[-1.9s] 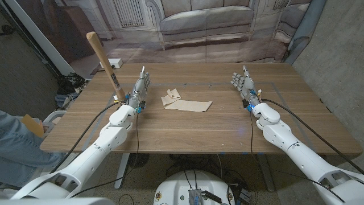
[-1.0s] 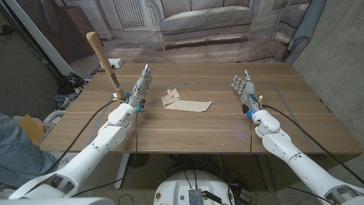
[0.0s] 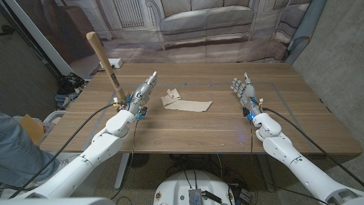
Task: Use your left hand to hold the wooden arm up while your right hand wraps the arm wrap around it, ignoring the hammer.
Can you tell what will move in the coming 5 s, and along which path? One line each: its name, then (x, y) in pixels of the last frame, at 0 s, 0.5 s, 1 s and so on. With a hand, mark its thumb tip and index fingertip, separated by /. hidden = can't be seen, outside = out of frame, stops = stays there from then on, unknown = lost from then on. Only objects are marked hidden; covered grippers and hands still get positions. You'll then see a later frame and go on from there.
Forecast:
left robot hand: (156, 72)/(156, 76) (155, 79)/(155, 84) (158, 86)/(156, 85) (154, 92)/(153, 91) (144, 99)/(143, 97) (132, 105)/(130, 101) (116, 107)/(113, 103) (104, 106)/(100, 102) (100, 101)/(94, 98) (102, 95)/(95, 91) (109, 90)/(100, 85)
right robot hand: (246, 72)/(235, 79) (245, 72)/(235, 78) (246, 71)/(234, 77) (246, 71)/(234, 76) (241, 72)/(231, 78) (236, 74)/(227, 79) (232, 75)/(224, 81) (230, 76)/(222, 82) stops

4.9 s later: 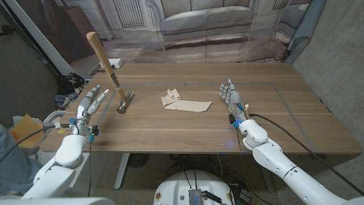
left robot hand: (108, 90)/(100, 85) (115, 88)/(104, 83) (120, 86)/(108, 81) (124, 85)/(113, 80) (128, 84)/(120, 79) (128, 83)/(123, 79) (125, 82)/(122, 81) (123, 82)/(120, 81) (123, 79)/(119, 78) (122, 75)/(121, 79) (121, 72)/(120, 76)

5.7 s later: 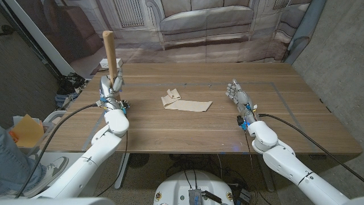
wooden-handled hammer: (113, 71) (113, 67) (113, 64) (112, 62) (110, 61) stops
left robot hand: (121, 69)/(118, 70) (121, 65)/(117, 66) (121, 60)/(117, 63) (120, 60)/(116, 61) (120, 60)/(115, 61) (119, 62)/(114, 63) (118, 62)/(113, 64) stops
right robot hand: (234, 80)/(229, 84) (225, 84)/(224, 83) (216, 89)/(220, 83) (207, 93)/(210, 85) (204, 98)/(208, 87) (203, 101)/(208, 91) (205, 104)/(209, 93) (204, 108)/(208, 97) (204, 109)/(207, 101) stops

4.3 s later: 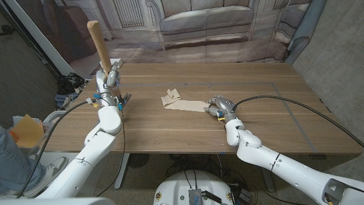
wooden-handled hammer: (109, 64) (108, 63) (108, 63) (115, 58) (130, 53) (146, 48) (161, 45) (172, 46) (179, 49) (186, 52) (193, 58)
beige elastic arm wrap: (184, 102) (185, 102) (186, 102) (193, 102) (206, 101) (218, 94) (224, 83) (231, 78) (233, 74) (227, 70) (219, 63)
left robot hand: (117, 62)/(112, 64) (116, 62)/(112, 63) (116, 61)/(112, 63) (123, 58)/(117, 59) (137, 53)/(131, 55) (153, 48)/(146, 50) (168, 46)/(159, 46) (180, 49)/(171, 45) (187, 52)/(178, 46) (194, 57)/(186, 48) (200, 62)/(193, 53)
right robot hand: (204, 109)/(207, 102) (204, 107)/(207, 103) (205, 105)/(207, 102) (208, 95)/(212, 92) (216, 85)/(220, 83) (230, 67)/(234, 65) (237, 51)/(242, 48) (244, 43)/(249, 41) (245, 37)/(251, 33) (239, 24)/(245, 20) (230, 10)/(236, 7)

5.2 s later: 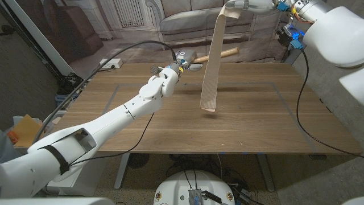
wooden-handled hammer: (195, 60) (195, 65) (198, 70) (199, 72) (201, 74) (202, 76) (205, 71) (204, 62) (201, 54) (199, 51) (197, 48)
beige elastic arm wrap: (214, 59) (214, 52) (216, 48) (219, 50) (221, 51) (224, 52) (227, 59) (225, 62) (222, 59) (221, 58) (220, 56)
left robot hand: (202, 65)/(195, 56) (204, 71)/(196, 60) (205, 75)/(200, 65) (206, 77)/(201, 67) (207, 80)/(202, 68) (208, 82)/(203, 70) (211, 77)/(205, 65) (208, 68)/(201, 56) (205, 60)/(196, 49) (203, 58)/(194, 46) (201, 55)/(192, 43)
right robot hand: (226, 5)/(231, 1) (224, 0)/(229, 0) (222, 0)/(229, 0) (227, 0)/(233, 0) (231, 0)/(238, 0) (235, 0)/(242, 0) (243, 17)/(248, 14) (245, 35)/(250, 32) (246, 48)/(250, 46) (246, 55)/(250, 53) (246, 62)/(251, 60)

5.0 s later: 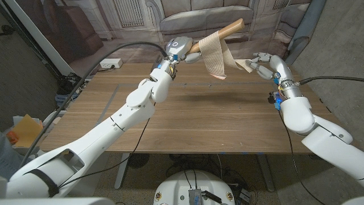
wooden-handled hammer: (197, 48) (196, 48) (196, 48) (197, 48) (197, 47) (198, 47) (200, 48) (204, 53) (204, 59) (204, 62) (204, 66)
left robot hand: (201, 55)/(192, 43) (201, 55)/(193, 43) (202, 55)/(194, 43) (203, 54)/(195, 43) (204, 54)/(196, 42) (205, 54)/(197, 42) (206, 55)/(199, 44) (212, 61)/(205, 48) (216, 68)/(211, 55) (217, 71)/(212, 57) (215, 74)/(215, 59)
right robot hand: (246, 62)/(251, 60) (243, 66)/(248, 65) (243, 68)/(248, 67) (243, 70)/(249, 68) (245, 71)/(251, 69) (246, 72)/(252, 71) (240, 69)/(247, 67) (225, 53)/(231, 50) (212, 38)/(217, 34) (209, 34)/(214, 30) (215, 28)/(219, 25)

